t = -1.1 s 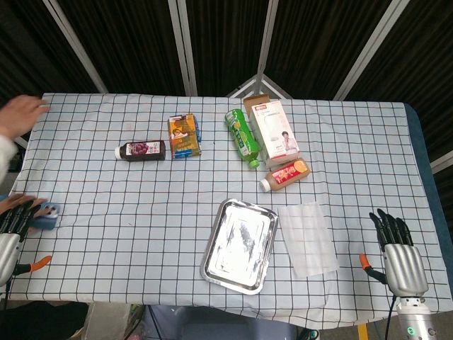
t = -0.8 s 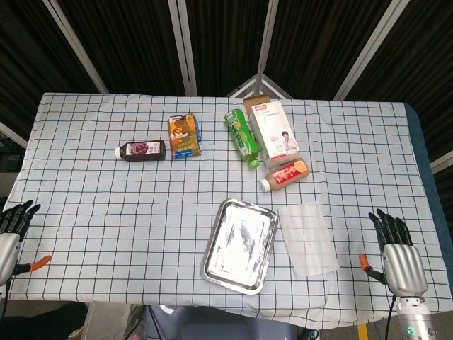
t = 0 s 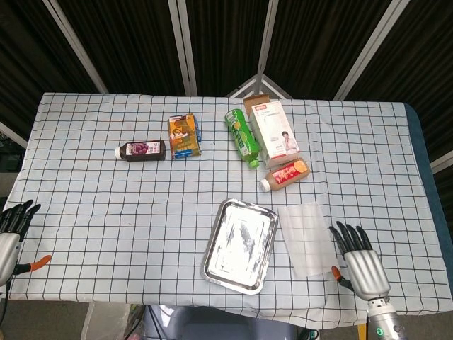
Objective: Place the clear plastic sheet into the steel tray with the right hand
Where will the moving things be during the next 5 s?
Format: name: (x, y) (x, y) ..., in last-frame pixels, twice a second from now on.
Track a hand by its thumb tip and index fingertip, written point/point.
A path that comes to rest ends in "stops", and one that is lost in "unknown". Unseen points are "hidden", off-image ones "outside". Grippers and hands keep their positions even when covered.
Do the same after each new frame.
clear plastic sheet: (308, 239) (308, 239) (308, 239) (306, 236) (302, 232) (291, 227) (261, 241) (245, 248) stops
right robot hand: (333, 267)/(330, 227) (329, 271)/(326, 233) (336, 274)/(332, 237) (330, 268)/(326, 240) (323, 259)/(323, 256) (308, 249)/(307, 246) (280, 260)/(280, 258) (265, 272)/(264, 269) (258, 275)/(258, 272) (254, 276)/(253, 273) (258, 274)/(258, 272)

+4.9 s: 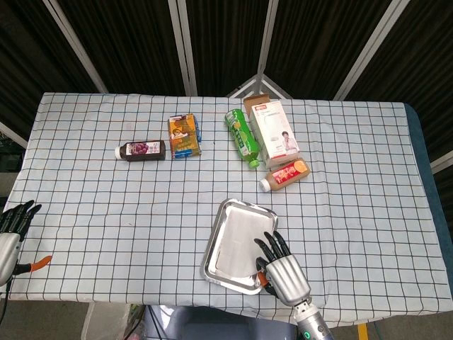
right robot hand: (260, 273)/(259, 271) (253, 278)/(252, 276) (252, 276)/(248, 265) (251, 277)/(239, 242) (268, 278)/(251, 252) (263, 285)/(246, 267) (261, 287)/(245, 274) (258, 288)/(241, 274) (259, 286)/(244, 269) (258, 283)/(241, 262) (281, 265)/(264, 236)

